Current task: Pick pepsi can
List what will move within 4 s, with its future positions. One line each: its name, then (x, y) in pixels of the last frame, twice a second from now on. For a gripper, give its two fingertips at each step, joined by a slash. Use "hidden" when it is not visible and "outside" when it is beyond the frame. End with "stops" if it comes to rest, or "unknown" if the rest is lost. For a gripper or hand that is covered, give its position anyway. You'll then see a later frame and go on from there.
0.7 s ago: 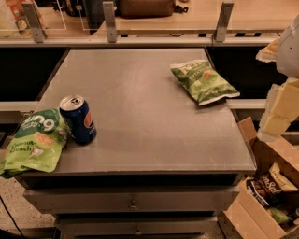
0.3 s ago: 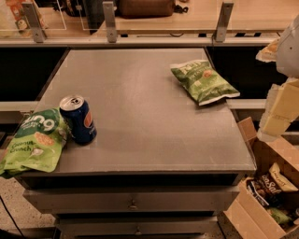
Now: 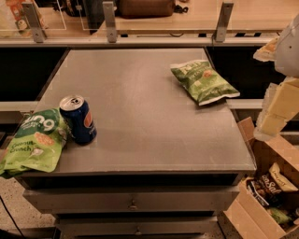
blue Pepsi can: (78, 120) (78, 120) (78, 120) (78, 120) (78, 120) (78, 120) (78, 120) (80, 116) (83, 112)
robot gripper: (261, 138)/(254, 57) (221, 131)/(217, 60) (176, 127)/(174, 61) (129, 126)/(130, 62) (96, 134)/(100, 68) (75, 141)/(82, 77) (65, 144)/(72, 88) (69, 130)/(76, 88) (73, 116)/(80, 87)

